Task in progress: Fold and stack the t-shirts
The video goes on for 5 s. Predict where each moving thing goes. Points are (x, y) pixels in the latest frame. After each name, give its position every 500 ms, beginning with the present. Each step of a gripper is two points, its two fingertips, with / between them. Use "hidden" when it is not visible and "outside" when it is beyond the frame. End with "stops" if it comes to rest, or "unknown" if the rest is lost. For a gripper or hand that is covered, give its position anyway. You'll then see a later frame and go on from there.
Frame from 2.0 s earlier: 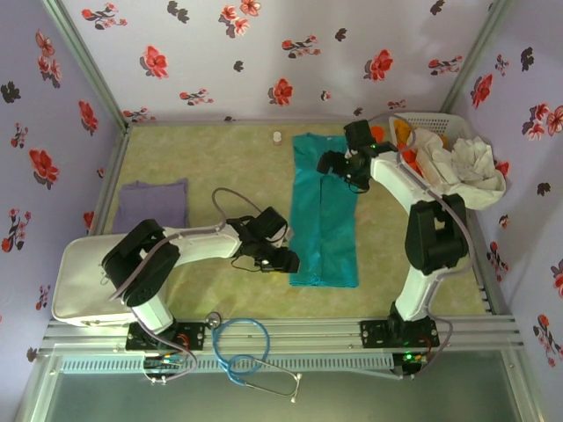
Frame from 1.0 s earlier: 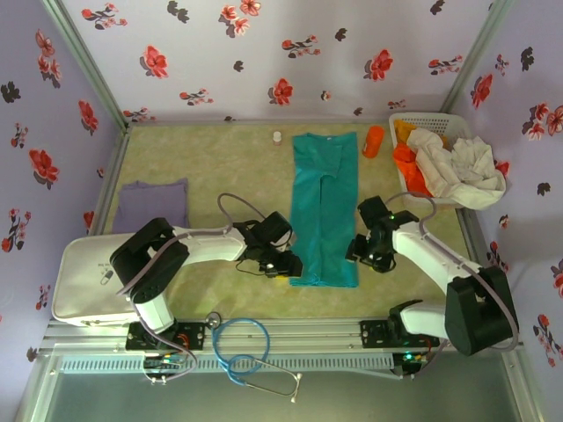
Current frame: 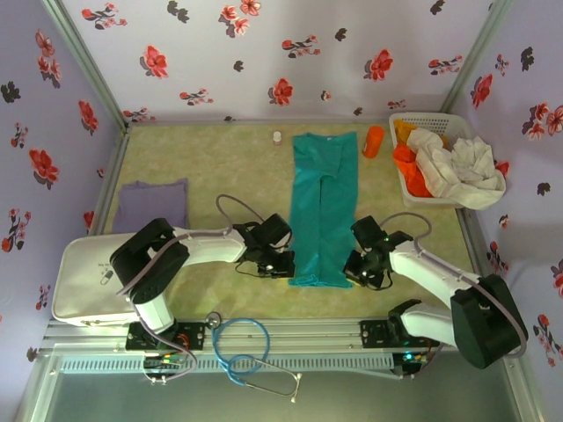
teal t-shirt: (324, 211) (324, 202) (324, 191) (324, 186) (324, 181) stops
robot's left gripper: (292, 276)/(292, 276) (292, 258)/(292, 258) (295, 220)/(295, 220) (294, 197)/(294, 197) (297, 184)/(297, 184) (295, 182)/(302, 181) (285, 169)/(296, 169) (298, 193)/(308, 192) (311, 188)/(320, 185) (307, 160)/(313, 156) (293, 167)/(301, 163)
robot's right gripper: (351, 279)/(351, 279) (349, 256)/(349, 256) (352, 228)/(352, 228) (353, 202)/(353, 202) (353, 189)/(353, 189) (351, 185)/(356, 190) (345, 170)/(363, 185) (336, 184)/(350, 203) (326, 193)/(338, 212) (326, 195)/(338, 214) (325, 193)/(342, 213)

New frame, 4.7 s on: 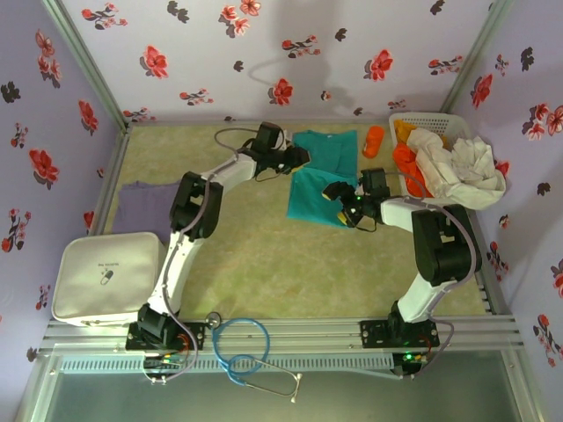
teal t-shirt: (323, 178) (324, 179) (324, 179) (320, 195) (312, 213) (311, 217) (311, 217) (311, 217) (308, 213) (305, 209) (304, 207)
robot's left gripper: (302, 165)/(309, 160) (300, 178)/(308, 174) (306, 212)/(313, 209) (300, 231)/(307, 229) (292, 256)/(300, 254) (274, 260)/(286, 257) (264, 268)/(278, 265) (268, 267)/(280, 263) (271, 266)/(282, 262) (273, 266)/(284, 262) (268, 257)/(279, 253)
robot's right gripper: (325, 195)/(338, 214) (327, 188)/(346, 207) (343, 192)/(360, 210) (346, 216)/(364, 233) (345, 238)/(365, 253) (340, 255)/(358, 266) (336, 263)/(351, 271) (341, 265)/(350, 270) (341, 265)/(344, 266) (333, 255)/(333, 255) (332, 252)/(333, 252)

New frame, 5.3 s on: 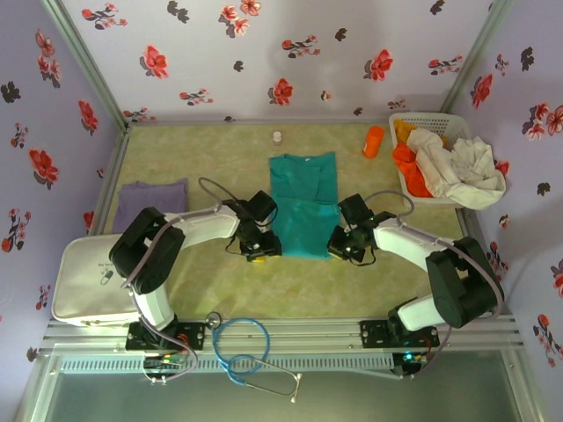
teal t-shirt: (304, 206) (304, 206) (307, 205) (308, 205) (301, 211) (294, 208) (289, 207) (286, 206) (283, 201) (285, 191) (289, 186)
robot's left gripper: (264, 258)/(277, 255) (266, 255)/(276, 253) (275, 247)/(279, 246) (274, 247)/(275, 247) (275, 254)/(275, 254) (268, 236)/(268, 236) (258, 224)/(259, 224) (257, 205)/(257, 205) (255, 191)/(256, 191) (259, 175)/(262, 174) (254, 158)/(264, 155)
robot's right gripper: (333, 252)/(333, 252) (333, 253)/(333, 253) (332, 253)/(332, 253) (333, 254)/(333, 254) (340, 256)/(340, 256) (336, 225)/(336, 225) (327, 217)/(327, 217) (322, 202)/(322, 202) (314, 190)/(314, 190) (313, 177)/(313, 178) (317, 160)/(329, 175)

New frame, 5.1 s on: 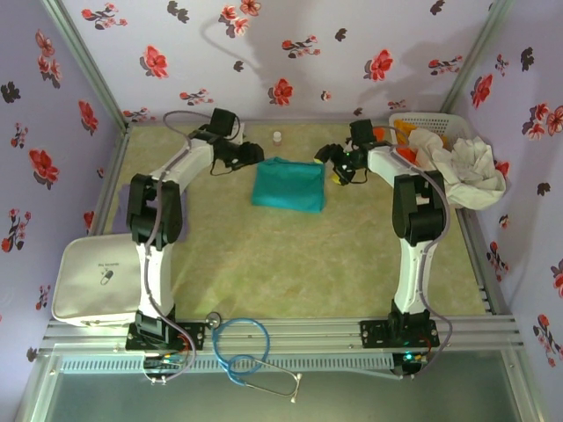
teal t-shirt: (289, 186) (289, 186) (289, 186) (291, 192) (295, 210) (299, 223) (299, 223) (299, 223) (299, 223) (298, 219) (297, 212)
robot's left gripper: (251, 163)/(261, 159) (245, 204)/(255, 199) (252, 195)/(257, 193) (257, 202)/(257, 202) (267, 225)/(267, 225) (259, 217)/(271, 212) (257, 204)/(268, 202) (264, 203)/(272, 201) (269, 205)/(272, 205) (273, 196)/(273, 196) (277, 180)/(277, 180)
robot's right gripper: (317, 162)/(330, 176) (317, 195)/(331, 206) (312, 202)/(321, 207) (317, 209)/(317, 209) (324, 234)/(324, 234) (327, 231)/(342, 237) (327, 202)/(342, 206) (323, 203)/(334, 207) (324, 204)/(327, 205) (326, 198)/(326, 198) (327, 191)/(327, 191)

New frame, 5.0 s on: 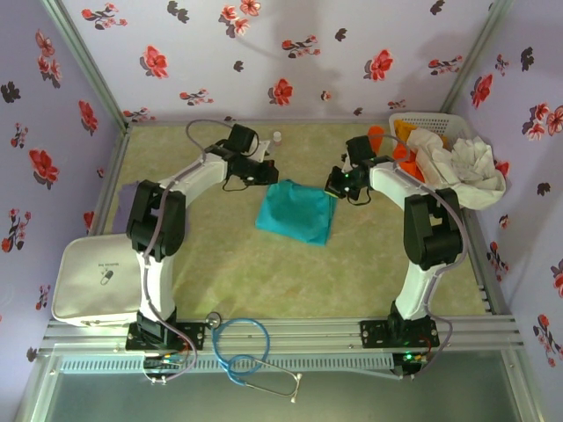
robot's left gripper: (277, 180)/(277, 180) (273, 175)/(280, 174) (277, 190)/(286, 189) (291, 205)/(299, 203) (290, 209)/(298, 207) (284, 209)/(291, 207) (282, 215)/(288, 212) (280, 194)/(288, 192) (279, 191)/(286, 188) (252, 186)/(265, 185) (261, 199)/(274, 197)
robot's right gripper: (327, 191)/(327, 191) (336, 194)/(336, 194) (331, 187)/(343, 199) (309, 204)/(322, 216) (308, 214)/(316, 225) (313, 219)/(321, 229) (317, 221)/(326, 230) (329, 203)/(339, 212) (319, 184)/(328, 195) stops

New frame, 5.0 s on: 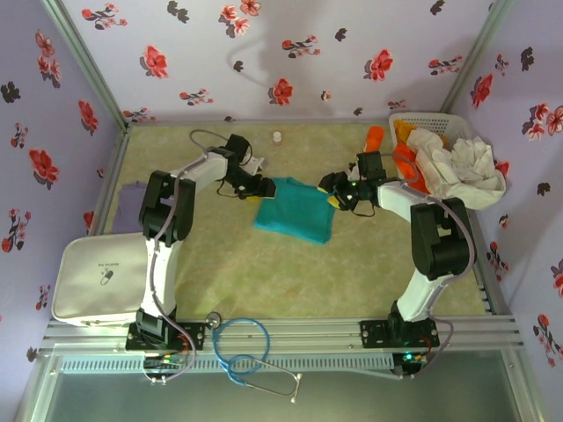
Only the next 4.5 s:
teal t-shirt: (296, 210) (296, 210) (298, 212) (288, 212) (253, 210) (204, 207) (182, 203) (171, 203) (163, 205) (157, 206)
robot's left gripper: (261, 199)/(274, 197) (268, 203)/(280, 202) (272, 206)/(277, 205) (266, 207)/(266, 207) (229, 197)/(229, 197) (189, 187)/(189, 187) (166, 182)/(166, 182) (156, 181)/(156, 181) (141, 185)/(141, 185) (133, 189)/(133, 189)

